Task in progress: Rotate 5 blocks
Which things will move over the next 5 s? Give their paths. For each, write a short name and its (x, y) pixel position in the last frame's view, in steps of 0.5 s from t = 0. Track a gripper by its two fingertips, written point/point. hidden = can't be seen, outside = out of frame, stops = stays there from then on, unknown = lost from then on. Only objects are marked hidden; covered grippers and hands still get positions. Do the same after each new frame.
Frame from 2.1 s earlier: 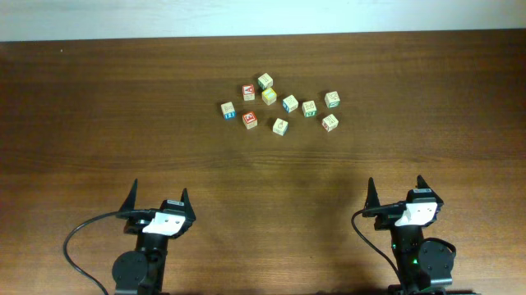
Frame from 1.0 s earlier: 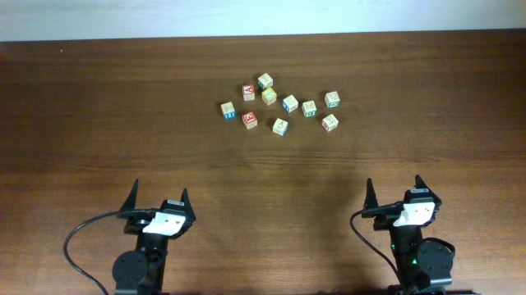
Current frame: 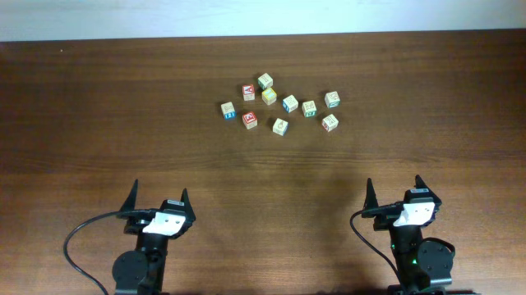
cream block with red side: (330, 122) (330, 122) (330, 122) (330, 122) (330, 122) (330, 122) (330, 122) (330, 122) (330, 123) (330, 130) (328, 151)
robot's left gripper: (138, 181)/(182, 190) (138, 181)/(182, 190) (148, 180)/(191, 193) (151, 168)/(193, 185) (161, 135)/(201, 160) (164, 100)/(203, 122) (181, 104)/(216, 120) (159, 112)/(200, 106) (158, 111)/(197, 103) stops
robot's right gripper: (370, 180)/(414, 176) (370, 180)/(414, 176) (370, 180)/(414, 176) (375, 176)/(421, 172) (364, 156)/(409, 147) (349, 113)/(388, 101) (329, 101)/(361, 94) (319, 110)/(341, 105) (320, 121)/(336, 117) (328, 124)/(333, 123) (327, 145)/(333, 145)

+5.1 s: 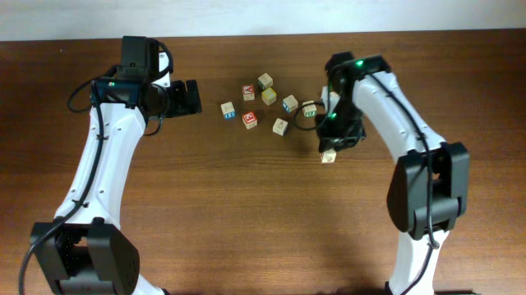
cream block with red side: (328, 156) (323, 167) (325, 171) stops
cream block with green side: (309, 108) (309, 108) hidden (309, 108) (310, 110) (311, 112) hidden hidden (307, 155) (308, 168) (311, 174)
robot's right gripper: (323, 152)/(329, 152) (319, 166)/(325, 166) (313, 163)/(334, 161) (292, 99)/(317, 96) (303, 100)/(323, 98) (304, 112)/(318, 111) (308, 114)/(316, 115) (305, 131)/(314, 131) (301, 158)/(309, 156) (303, 168)/(311, 167) (303, 172)/(316, 169)

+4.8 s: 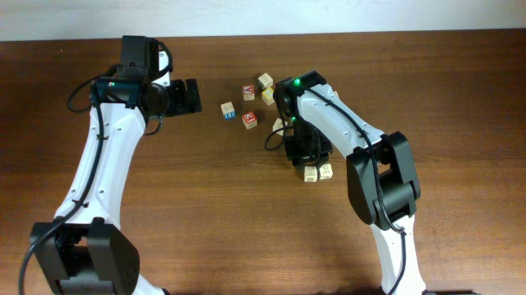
cream picture block: (280, 126) (280, 126) (280, 127) (279, 128) hidden (275, 141) (287, 163) (291, 170) stops
robot's right gripper: (303, 172)/(316, 169) (286, 133)/(303, 131) (271, 109)/(287, 115) (274, 117)/(290, 125) (274, 128)/(285, 132) (271, 137)/(281, 137) (282, 168)/(293, 168) (286, 177)/(301, 177) (260, 120)/(282, 118) (286, 97)/(307, 92) (278, 102)/(295, 96)

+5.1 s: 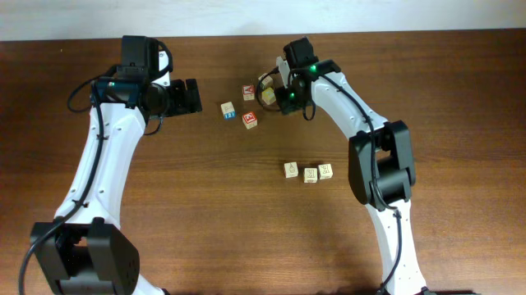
red-topped letter block: (250, 120) hidden hidden hidden hidden (250, 120) (250, 120) (250, 120) (250, 121) (251, 121) (258, 147)
robot's right gripper: (280, 105)/(294, 100) (280, 119)/(289, 117) (256, 167)/(265, 166) (264, 170)/(277, 169) (262, 152)/(276, 151) (286, 108)/(307, 109) (254, 102)/(274, 99) (243, 116)/(261, 110) (239, 118)/(255, 111) (243, 119)/(252, 116) (252, 145)/(261, 144)

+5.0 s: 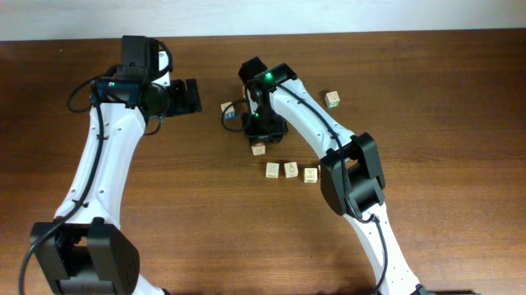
cream block with red side: (325, 171) hidden hidden hidden (325, 171) (325, 171) (325, 171) (325, 171) (321, 172) (315, 174) (313, 175)
red-topped letter block: (258, 147) (249, 168) (256, 169) stops
robot's left gripper: (157, 105)/(197, 98) (157, 105)/(197, 98) (157, 105)/(197, 98) (157, 105)/(197, 98) (158, 105)/(197, 98) (159, 108)/(198, 101) (159, 109)/(198, 101) (160, 112)/(199, 104) (172, 116)/(210, 110) stops
robot's right gripper: (252, 145)/(261, 144) (243, 165)/(253, 164) (243, 166)/(265, 162) (237, 126)/(260, 123) (279, 74)/(305, 70) (328, 134)/(345, 134) (342, 172)/(351, 172) (341, 167)/(346, 167) (331, 169)/(336, 169) (321, 172)/(326, 172) (308, 135)/(312, 135)

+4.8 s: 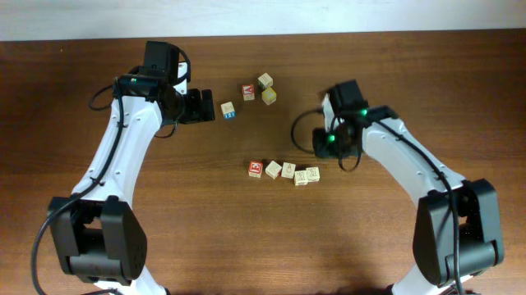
robot's right gripper: (317, 150)/(322, 150) (289, 144)/(291, 144) (285, 153)/(285, 153) (282, 162)/(282, 162) (282, 166)/(282, 166) (283, 168)/(283, 168) (277, 157)/(277, 157) (268, 157)/(268, 157) (265, 164)/(265, 164) (266, 168)/(266, 168) (273, 150)/(273, 150)

